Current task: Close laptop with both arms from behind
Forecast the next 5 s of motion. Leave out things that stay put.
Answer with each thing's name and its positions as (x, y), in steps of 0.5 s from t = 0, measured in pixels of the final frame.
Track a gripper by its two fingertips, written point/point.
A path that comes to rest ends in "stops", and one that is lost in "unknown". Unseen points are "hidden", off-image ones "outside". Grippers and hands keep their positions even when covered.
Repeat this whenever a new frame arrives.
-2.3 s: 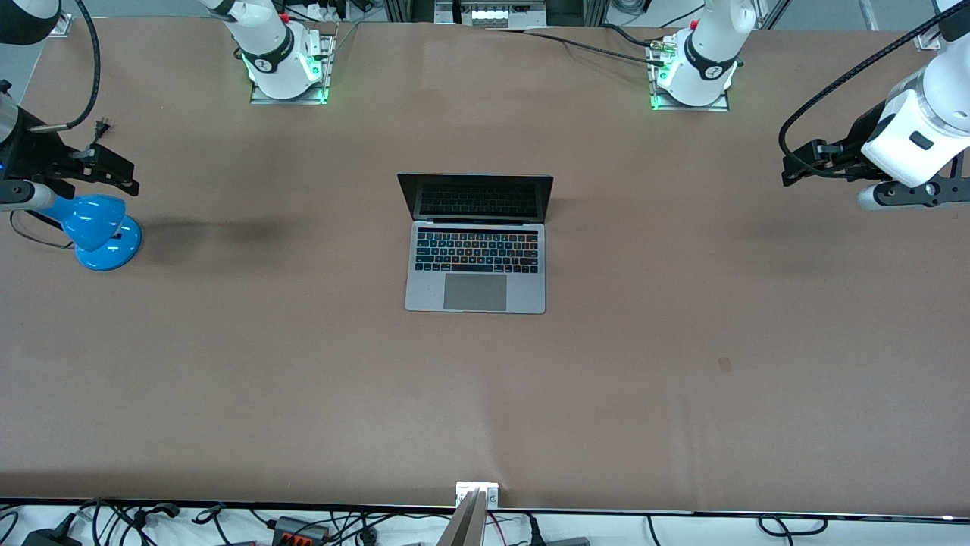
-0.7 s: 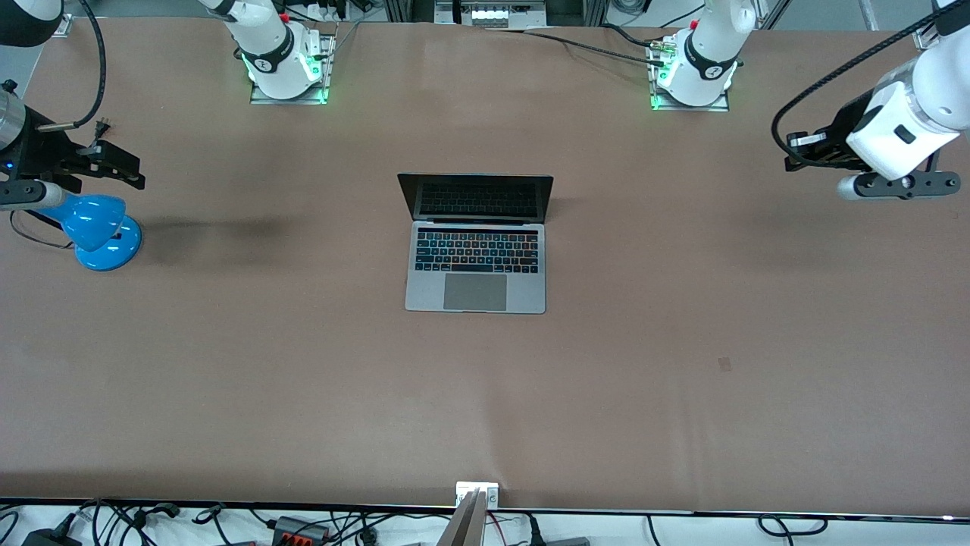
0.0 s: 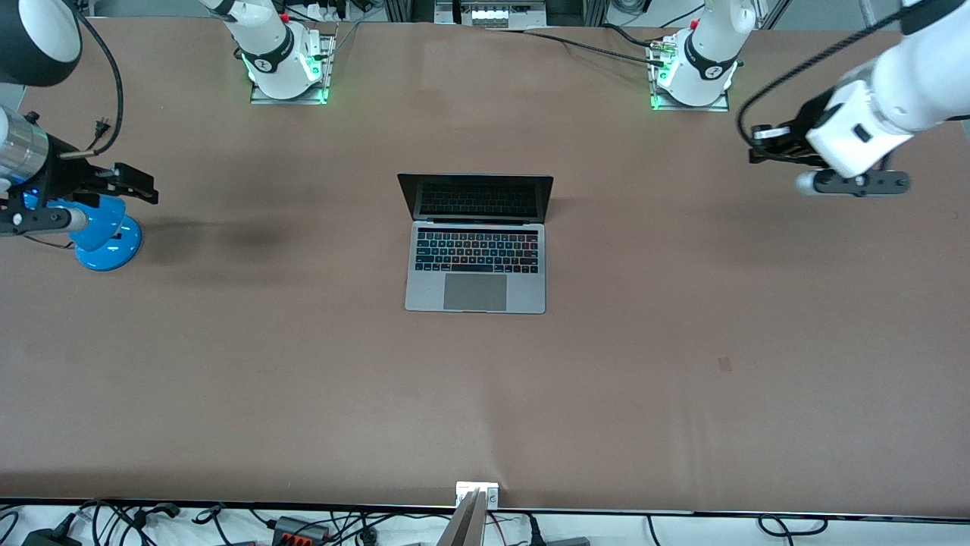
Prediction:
silver laptop: (476, 243) (476, 243) (476, 243) (476, 243) (476, 243) (476, 243) (476, 244) (476, 252) (476, 260) stops
robot's left gripper: (751, 157)/(751, 157) (693, 145)/(694, 145) (610, 128)/(610, 128) (576, 128)/(576, 128) (562, 135)/(562, 135) (548, 155)/(548, 155) (541, 163)/(541, 163) (535, 170)/(535, 170) (534, 178)/(534, 178) (533, 208)/(533, 208) (533, 229)/(534, 229)
robot's right gripper: (101, 202)/(154, 199) (132, 202)/(144, 202) (172, 171)/(173, 171) (229, 154)/(229, 154) (323, 137)/(323, 137) (374, 144)/(375, 144) (395, 160)/(395, 160) (411, 177)/(412, 177) (417, 205)/(417, 205) (411, 228)/(412, 228) (413, 251)/(414, 251)

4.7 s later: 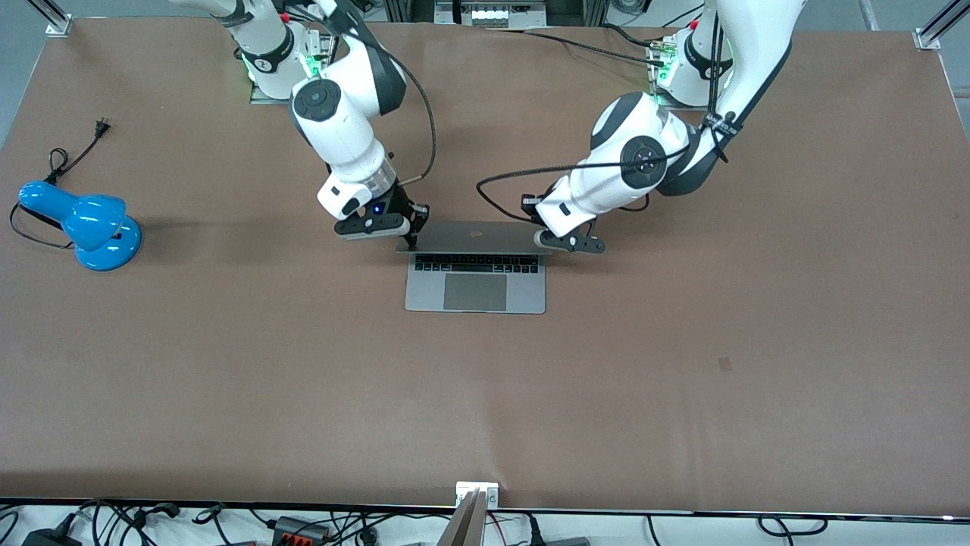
robot's left gripper: (533, 217)/(533, 217) (532, 240)/(532, 240) (529, 252)/(529, 252) (529, 263)/(530, 263) (529, 264)/(529, 264) (529, 265)/(529, 265) (532, 270)/(532, 270) (579, 262)/(579, 262) (669, 224)/(670, 224) (737, 178)/(739, 178) (729, 175)/(754, 176)
robot's right gripper: (412, 243)/(412, 243) (414, 257)/(415, 257) (415, 272)/(415, 272) (417, 282)/(417, 282) (420, 284)/(420, 284) (422, 285)/(422, 285) (422, 285)/(422, 285) (394, 282)/(394, 282) (329, 254)/(331, 254) (232, 219)/(267, 214) (153, 204)/(211, 198)

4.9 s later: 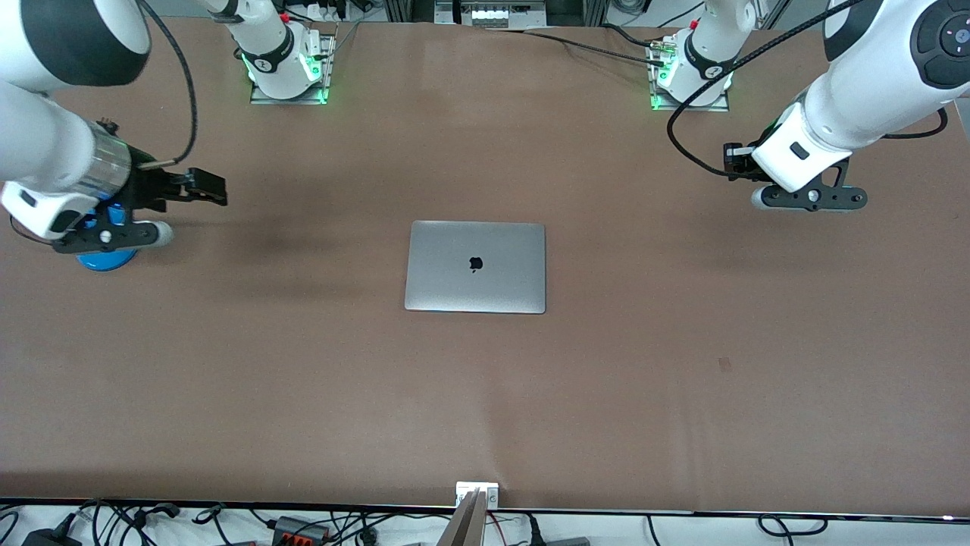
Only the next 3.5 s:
robot's left gripper: (732, 175)/(751, 176) (734, 175)/(791, 175) (771, 188)/(829, 185) (767, 181)/(824, 179) (779, 185)/(836, 182) (784, 181)/(843, 178) stops
robot's right gripper: (165, 206)/(221, 200) (79, 178)/(143, 175) (59, 171)/(123, 169) (77, 175)/(137, 174) stops

